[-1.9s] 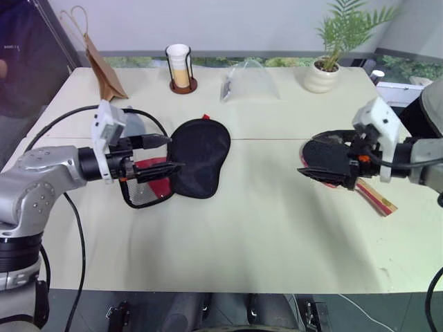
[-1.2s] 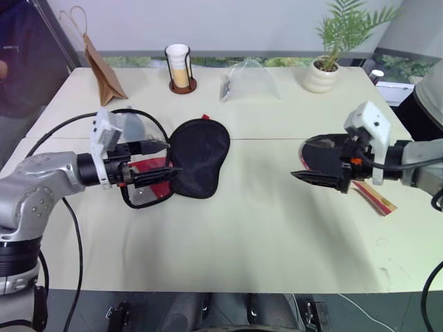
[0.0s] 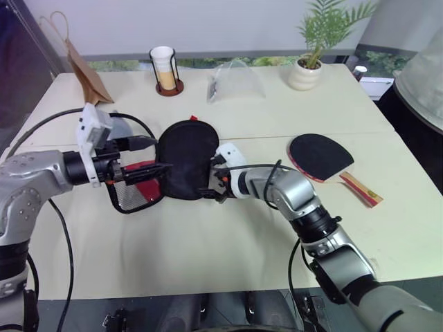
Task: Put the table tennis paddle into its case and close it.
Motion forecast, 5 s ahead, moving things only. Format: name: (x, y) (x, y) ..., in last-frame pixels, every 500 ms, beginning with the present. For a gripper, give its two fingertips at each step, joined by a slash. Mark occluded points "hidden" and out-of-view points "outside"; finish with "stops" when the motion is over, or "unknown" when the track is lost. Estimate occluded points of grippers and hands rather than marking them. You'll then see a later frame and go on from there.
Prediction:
table tennis paddle: (330, 164) (326, 164) (327, 165) (329, 165) (331, 166) (332, 166) (330, 164) (313, 158) (266, 157) (249, 170) (244, 175)
black and red paddle case: (154, 158) (149, 158) (182, 188) (216, 200) (221, 203) stops
blue plush keychain: (118, 129) (115, 130) (141, 153) (167, 164) (172, 166) stops
left gripper: (158, 141)/(174, 165) (158, 143)/(174, 167) (162, 143)/(177, 168) (166, 143)/(180, 169) (171, 142)/(184, 169) (176, 141)/(188, 168) (180, 143)/(192, 169) (184, 143)/(195, 170) (190, 143)/(200, 170) (191, 145)/(200, 172) (155, 154)/(165, 181)
right gripper: (209, 165)/(195, 190) (196, 176)/(192, 184) (245, 188)/(242, 193) (282, 191)/(279, 195) (317, 188)/(307, 197) (352, 184)/(334, 199) (359, 182)/(344, 194) (340, 178)/(330, 185) (290, 181)/(284, 188) (270, 188)/(264, 196) (277, 172)/(263, 195)

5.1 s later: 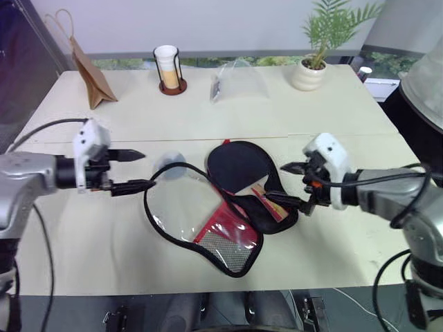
table tennis paddle: (244, 175) (246, 175) (248, 174) (249, 175) (247, 174) (246, 182) (246, 195) (246, 208) (243, 212) stops
black and red paddle case: (220, 205) (222, 205) (235, 199) (255, 188) (252, 187) (250, 194) (248, 207) (246, 219) (242, 224) stops
blue plush keychain: (172, 166) (172, 165) (176, 164) (176, 166) (174, 165) (176, 166) (178, 168) (181, 170) (180, 172) stops
left gripper: (146, 156)/(156, 183) (147, 180)/(154, 210) (209, 175)/(215, 206) (244, 147)/(256, 175) (213, 143)/(218, 175) (196, 147)/(199, 181) (192, 155)/(195, 190) (188, 162)/(191, 198) (184, 163)/(187, 197) (176, 157)/(181, 189) (172, 154)/(178, 184)
right gripper: (280, 168)/(263, 194) (289, 145)/(274, 176) (308, 135)/(291, 165) (329, 128)/(307, 156) (302, 171)/(287, 187) (287, 196)/(276, 207) (277, 216)/(269, 225) (267, 237)/(262, 243) (273, 219)/(265, 231) (291, 175)/(278, 197) (254, 169)/(243, 197)

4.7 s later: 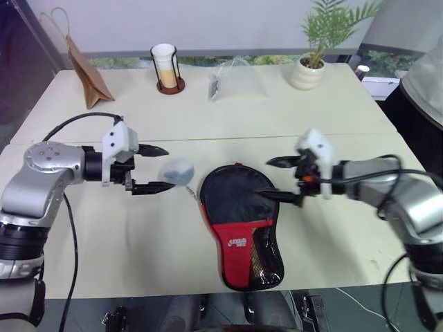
blue plush keychain: (178, 172) (178, 172) (179, 172) (195, 159) (229, 140) (269, 136) (293, 148) (293, 153) (292, 158) stops
left gripper: (169, 154)/(175, 185) (174, 154)/(180, 183) (179, 155)/(184, 182) (196, 159)/(199, 163) (231, 141)/(234, 144) (271, 136)/(274, 139) (293, 146)/(295, 151) (271, 142)/(273, 157) (249, 137)/(251, 162) (249, 172)/(249, 201) (251, 192)/(252, 221)
right gripper: (266, 163)/(253, 191) (246, 173)/(237, 201) (226, 183)/(221, 211) (228, 183)/(223, 211) (231, 184)/(226, 212) (231, 187)/(225, 213) (233, 185)/(227, 212) (249, 173)/(239, 202) (265, 161)/(252, 192) (293, 136)/(278, 163) (302, 138)/(287, 159)

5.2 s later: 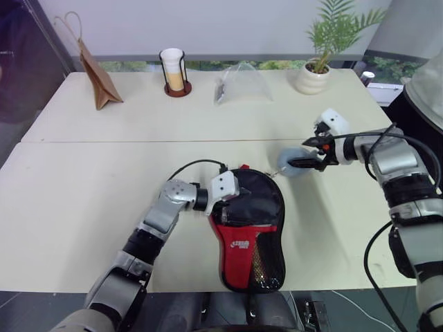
table tennis paddle: (248, 214) (248, 214) (251, 215) (254, 216) (255, 218) (254, 221) (254, 223) (253, 225) (254, 227) (259, 227) (258, 226)
black and red paddle case: (248, 228) (248, 228) (250, 229) (253, 231) (254, 232) (253, 236) (253, 239) (252, 240) (253, 243) stops
blue plush keychain: (295, 161) (294, 162) (310, 183) (322, 209) (324, 252) (327, 271) (323, 280) (317, 288) (320, 306) (333, 306) (341, 277)
left gripper: (251, 192)/(253, 221) (253, 192)/(254, 221) (255, 192)/(256, 221) (257, 193)/(258, 223) (258, 194)/(259, 225) (260, 195)/(261, 226) (260, 197)/(262, 228) (260, 198)/(263, 230) (260, 200)/(264, 232) (260, 200)/(264, 230) (259, 195)/(263, 225)
right gripper: (301, 144)/(287, 162) (291, 157)/(289, 160) (307, 180)/(305, 183) (320, 207)/(317, 210) (321, 250)/(318, 254) (325, 272)/(323, 275) (324, 280)/(321, 284) (320, 287)/(318, 291) (323, 305)/(320, 310) (335, 299)/(334, 315) (330, 239)/(332, 283)

